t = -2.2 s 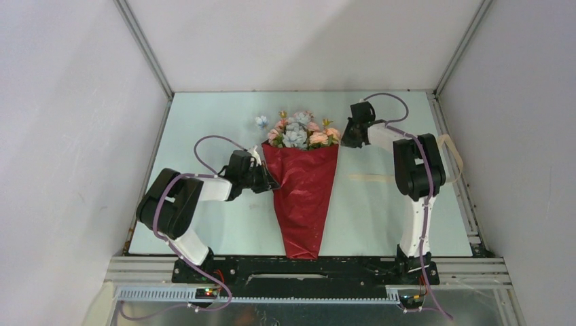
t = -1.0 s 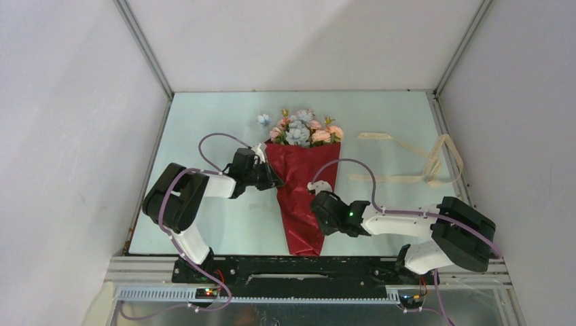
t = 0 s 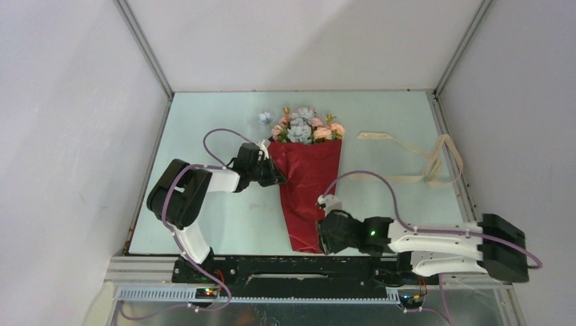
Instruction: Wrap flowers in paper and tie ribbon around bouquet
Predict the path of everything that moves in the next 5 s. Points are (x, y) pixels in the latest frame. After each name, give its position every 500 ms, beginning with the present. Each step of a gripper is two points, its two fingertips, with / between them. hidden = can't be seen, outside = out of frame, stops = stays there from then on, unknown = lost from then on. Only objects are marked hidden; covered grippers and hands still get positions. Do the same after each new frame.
cream ribbon: (421, 163) (421, 163) (421, 163) (421, 163) (421, 163) (421, 161) (377, 157) (373, 165) (368, 167) (355, 171) (322, 174)
robot's left gripper: (286, 181)/(286, 181) (277, 175)/(292, 172) (265, 181)/(284, 178) (259, 174)/(280, 174) (257, 172)/(278, 173) (259, 166)/(280, 168) (270, 167)/(286, 168) (266, 171)/(280, 166) (264, 170)/(273, 162) (271, 164)/(271, 164) (207, 154)/(207, 154)
robot's right gripper: (319, 245)/(326, 242) (352, 171)/(377, 172) (375, 145)/(401, 140) (384, 136)/(399, 121) (386, 140)/(394, 130) (383, 141)/(383, 141) (312, 136)/(312, 136) (283, 168)/(283, 168) (275, 172)/(275, 172) (271, 184)/(271, 174) (307, 172)/(327, 153)

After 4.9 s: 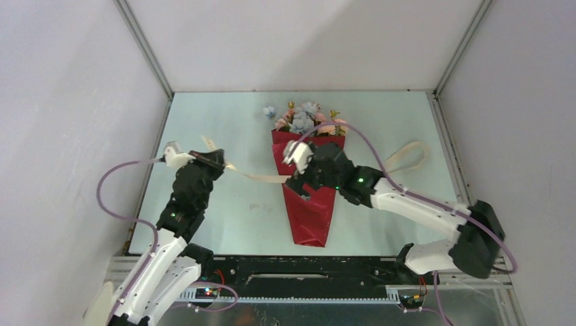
flower bouquet in red paper: (309, 167) (309, 167) (309, 167) (309, 167) (309, 167) (309, 167) (309, 167) (309, 167) (307, 167) (305, 166) (305, 140)
cream ribbon: (327, 171) (306, 182) (304, 183) (300, 185) (304, 189) (309, 194) (309, 194) (309, 194) (307, 192) (307, 192) (306, 181)
robot's left gripper: (221, 150)/(221, 150) (193, 165)/(193, 165) (191, 166)/(191, 166) (162, 162)/(162, 162) (130, 164)/(130, 164) (127, 155)/(129, 151) (155, 156)/(169, 133) (267, 167)/(281, 160) (278, 169)/(291, 162) (288, 165)/(288, 164) (291, 143)/(291, 143)
robot's right gripper: (293, 185)/(306, 161) (345, 178)/(370, 178) (352, 183)/(364, 185) (396, 179)/(396, 179) (449, 170)/(449, 170) (467, 160)/(467, 160) (425, 144)/(450, 158) (332, 166)/(352, 169) (321, 166)/(338, 171) (311, 163)/(319, 165) (316, 148)/(316, 148)

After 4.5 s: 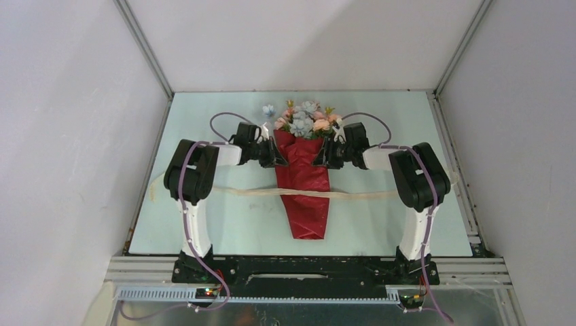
flower bouquet in red paper: (304, 166) (305, 138) (306, 112) (308, 93) (314, 110) (306, 199) (309, 208) (311, 213) (314, 213) (317, 204) (316, 184)
cream ribbon: (307, 192) (306, 180) (310, 189) (317, 209) (317, 211) (317, 211) (317, 211) (317, 211) (317, 211) (317, 210) (315, 203)
robot's left gripper: (288, 165)/(288, 165) (291, 138)/(291, 138) (293, 107)/(293, 107) (289, 93)/(289, 93) (281, 100)/(281, 100) (275, 187)/(275, 187) (284, 212)/(284, 212) (287, 206)/(292, 207) (288, 211)/(296, 213) (294, 213)/(297, 214) (295, 192)/(296, 193)
robot's right gripper: (312, 164)/(318, 166) (316, 144)/(316, 144) (320, 115)/(320, 115) (326, 96)/(326, 96) (329, 108)/(329, 108) (315, 198)/(315, 198) (316, 228)/(333, 223) (329, 210)/(355, 205) (341, 216)/(366, 211) (339, 206)/(341, 206) (328, 170)/(346, 169)

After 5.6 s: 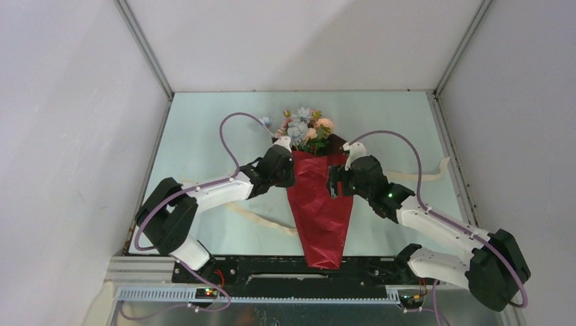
robot's left gripper: (294, 178)/(294, 178) (281, 183)/(281, 183) (272, 176)/(286, 176) (308, 238)/(310, 239) (311, 239)/(311, 239) (313, 238)/(313, 238) (314, 237)/(314, 237) (308, 217)/(319, 222) (251, 207)/(272, 202) (229, 223)/(246, 207) (256, 203)/(270, 190)
robot's right gripper: (327, 184)/(346, 178) (309, 201)/(324, 194) (310, 203)/(324, 196) (312, 202)/(325, 197) (327, 205)/(335, 204) (336, 186)/(340, 187) (348, 150)/(351, 152) (355, 128)/(371, 133) (369, 181)/(387, 186) (351, 204)/(365, 206) (354, 197)/(367, 200)

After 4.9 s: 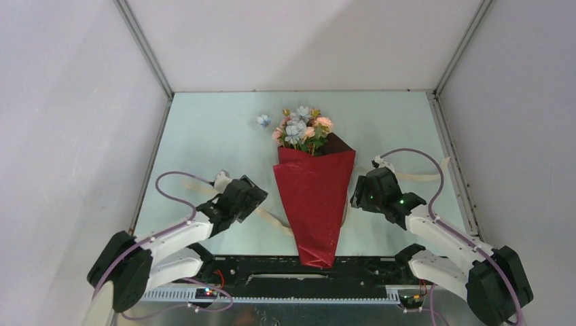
cream ribbon: (317, 201) (321, 197) (322, 196) (323, 189) (318, 186) (315, 184) (314, 184) (315, 174) (315, 166) (314, 166) (312, 170)
robot's left gripper: (250, 210)/(265, 195) (271, 189)/(275, 185) (264, 190)/(264, 190) (227, 169)/(227, 169) (229, 138)/(229, 138) (231, 124)/(231, 124) (244, 136)/(244, 136) (286, 151)/(286, 151) (309, 156)/(309, 156) (318, 161)/(318, 161) (321, 160)/(324, 162)
robot's right gripper: (352, 200)/(366, 203) (361, 195)/(374, 199) (364, 193)/(378, 197) (371, 184)/(391, 195) (378, 168)/(396, 181) (387, 166)/(397, 175) (389, 164)/(389, 164) (365, 129)/(365, 129) (345, 109)/(345, 109) (322, 117)/(322, 117) (314, 122)/(314, 122)

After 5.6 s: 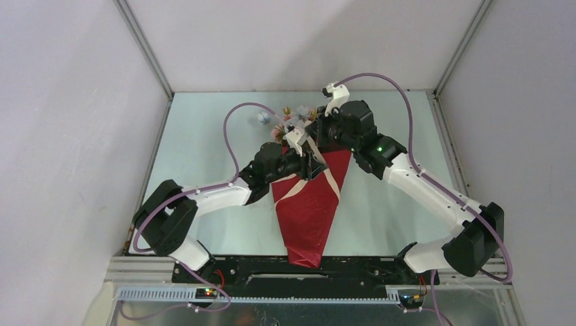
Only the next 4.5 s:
cream ribbon: (310, 175) (310, 175) (310, 176) (310, 183) (311, 185) (311, 186) (310, 187) (310, 187) (311, 185) (319, 184)
robot's left gripper: (321, 160)/(327, 165) (324, 159)/(329, 163) (326, 163)/(326, 163) (323, 171)/(323, 171) (322, 170)/(322, 170) (322, 174)/(322, 174) (322, 176)/(322, 176) stops
robot's right gripper: (306, 128)/(306, 128) (302, 134)/(302, 134) (298, 139)/(298, 139) (299, 144)/(311, 141) (329, 150)/(342, 151) (303, 172)/(312, 176) (296, 186)/(304, 189) (293, 192)/(297, 194) (304, 179)/(304, 179) (310, 172)/(310, 172)

